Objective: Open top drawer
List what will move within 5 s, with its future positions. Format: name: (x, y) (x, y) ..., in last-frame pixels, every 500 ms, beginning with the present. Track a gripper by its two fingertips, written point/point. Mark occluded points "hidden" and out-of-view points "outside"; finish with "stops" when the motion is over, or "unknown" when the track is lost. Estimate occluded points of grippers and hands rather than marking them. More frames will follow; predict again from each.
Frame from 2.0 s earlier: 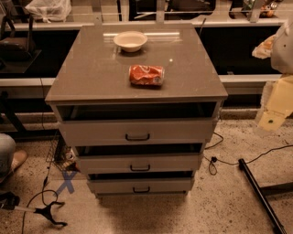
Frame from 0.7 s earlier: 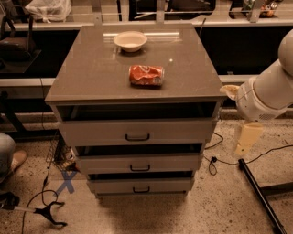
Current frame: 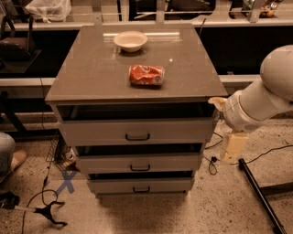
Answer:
grey drawer with black handle: (137, 125) (137, 125) (137, 125) (137, 125) (137, 125) (137, 126) (137, 129) (137, 134) stops
robot gripper: (209, 101)/(225, 163) (197, 106)/(212, 165) (187, 108)/(198, 164) (177, 109)/(186, 162) (174, 112)/(179, 162) (174, 116)/(176, 159) (178, 121)/(177, 149) (177, 130)/(178, 144) (177, 129)/(180, 148) (177, 123)/(182, 158) (177, 117)/(185, 167)

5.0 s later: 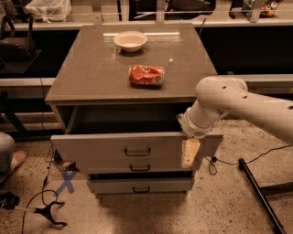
grey drawer with black handle: (137, 136) (137, 136) (137, 136) (137, 138) (137, 143) (137, 144) (137, 144) (137, 145) (137, 145) (137, 145) (137, 150)
robot gripper: (177, 117)/(185, 167) (175, 122)/(182, 163) (173, 127)/(180, 159) (177, 135)/(181, 154) (181, 144)/(185, 158) (183, 144)/(187, 159) (184, 144)/(188, 159) (186, 142)/(192, 169) (186, 130)/(197, 179) (192, 140)/(201, 183) (197, 150)/(205, 186)

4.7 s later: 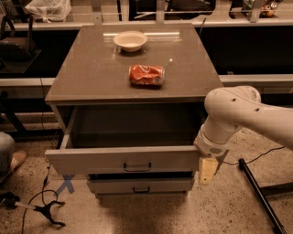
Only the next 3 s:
grey drawer with black handle: (137, 145) (137, 153) (137, 160) (137, 165) stops
robot gripper: (194, 143)/(203, 185) (198, 154)/(206, 187) (203, 166)/(208, 188) (206, 174)/(210, 190) (206, 174)/(210, 190) (209, 167)/(213, 191) (215, 148)/(220, 198)

